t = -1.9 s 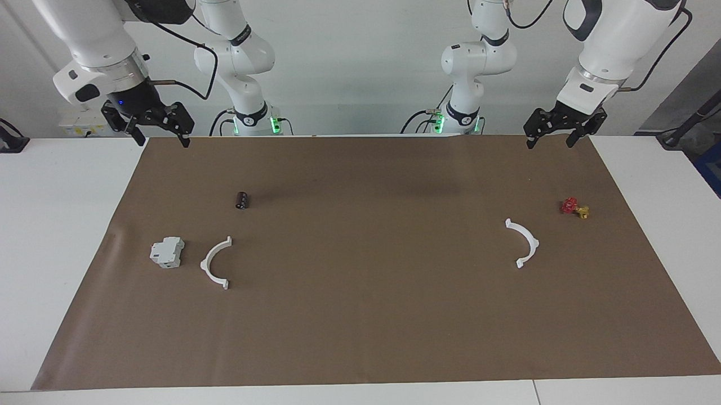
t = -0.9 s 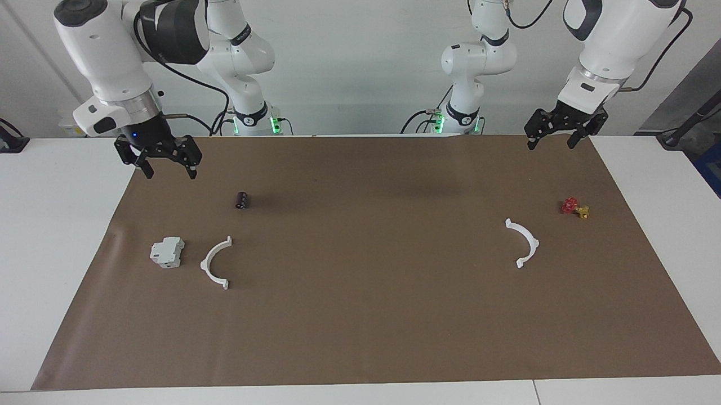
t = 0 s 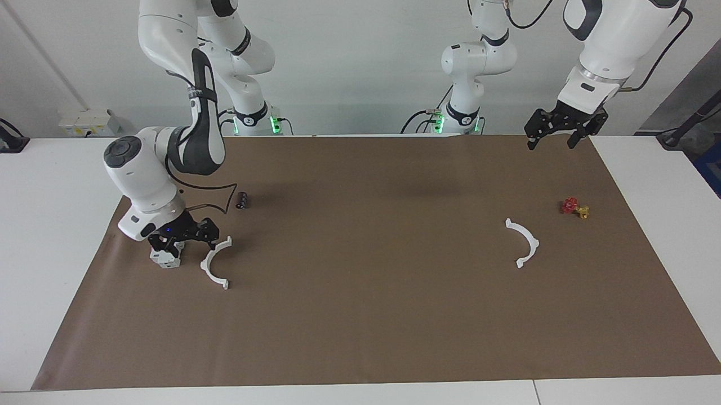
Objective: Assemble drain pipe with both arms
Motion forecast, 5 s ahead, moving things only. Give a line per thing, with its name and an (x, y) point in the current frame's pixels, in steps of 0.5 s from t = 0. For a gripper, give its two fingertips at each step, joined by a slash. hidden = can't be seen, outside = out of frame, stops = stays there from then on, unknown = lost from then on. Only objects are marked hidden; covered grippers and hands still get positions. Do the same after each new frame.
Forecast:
white half-ring pipe clamp: (215, 262) (215, 262) (215, 262) (215, 261) (218, 261) (279, 260) (335, 244) (358, 243) (367, 241) stops
robot's right gripper: (177, 256)/(212, 249) (185, 263)/(217, 256) (190, 262)/(218, 256) (198, 262)/(210, 259) (205, 267)/(208, 267) (272, 258)/(274, 258) (328, 238)/(330, 239) (351, 237)/(354, 238) (359, 236)/(361, 237) stops

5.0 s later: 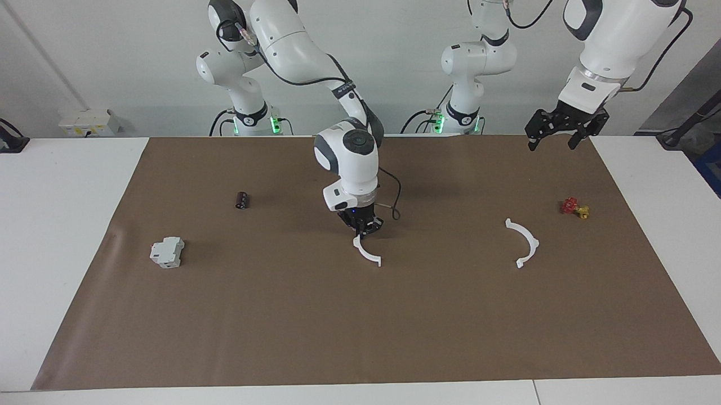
robot's left gripper: (534, 147)/(572, 145) (534, 147)/(572, 145) (537, 156)/(574, 153) (551, 187)/(584, 182) (538, 221)/(563, 210) (519, 231)/(539, 218) (518, 231)/(541, 221) (518, 236)/(539, 225) (519, 237)/(538, 226) (521, 237)/(532, 230) (523, 235)/(525, 234)
robot's right gripper: (359, 237)/(361, 238) (356, 236)/(364, 238) (339, 224)/(367, 234) (248, 222)/(283, 227) (195, 199)/(230, 205) (150, 187)/(187, 191) (138, 157)/(179, 160) (134, 152)/(176, 152) (130, 143)/(173, 144) (130, 144)/(173, 145) (133, 148)/(176, 148)

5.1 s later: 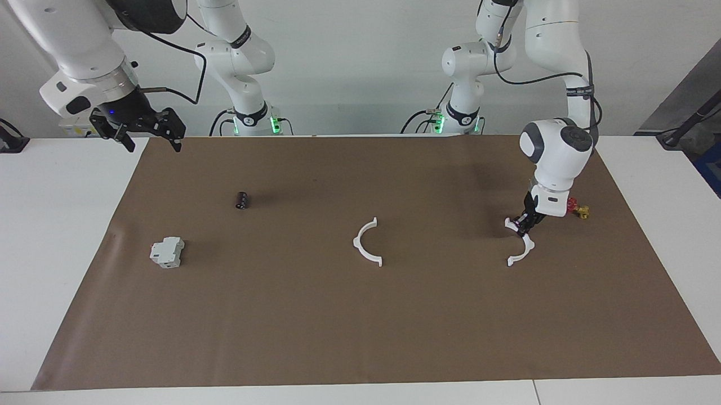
white half-ring pipe clamp: (520, 242) (486, 239) (443, 232) (417, 238) (400, 237) (393, 238) stops
robot's left gripper: (524, 236)/(526, 235) (508, 230)/(510, 229) (444, 222)/(446, 221) (409, 229)/(411, 228) (400, 228)/(402, 226) (393, 228)/(395, 227) (391, 230)/(393, 229) (391, 231)/(392, 229) stops

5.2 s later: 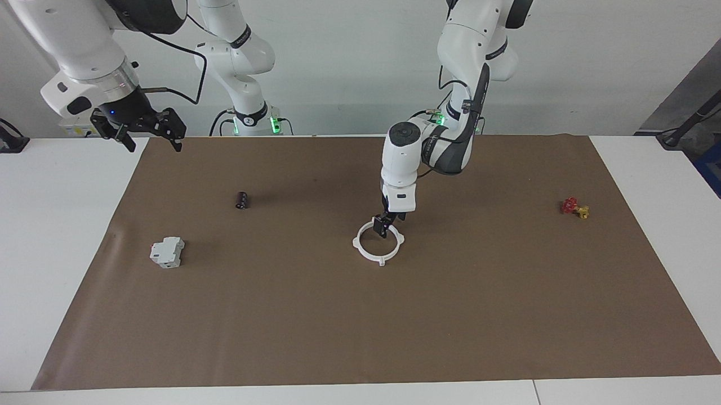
robot's left gripper: (384, 237)/(400, 222) (388, 238)/(406, 220) (448, 223)/(472, 205) (531, 192)/(562, 181) (558, 164)/(594, 159) (522, 165)/(559, 165) (530, 168)/(568, 166) (531, 161)/(570, 159) (534, 157)/(573, 154) (541, 156)/(581, 153) (538, 163)/(577, 161)

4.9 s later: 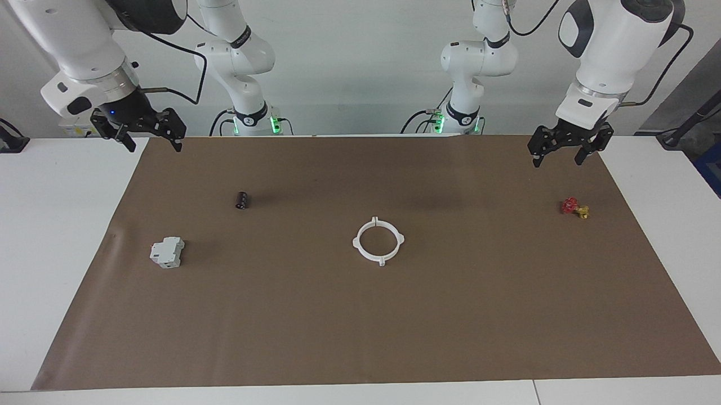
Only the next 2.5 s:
robot's left gripper: (539, 163)/(579, 160) (536, 148)/(575, 147) (533, 148)/(571, 146) (529, 145)/(567, 144) (530, 140)/(568, 139) (530, 139)/(567, 138)

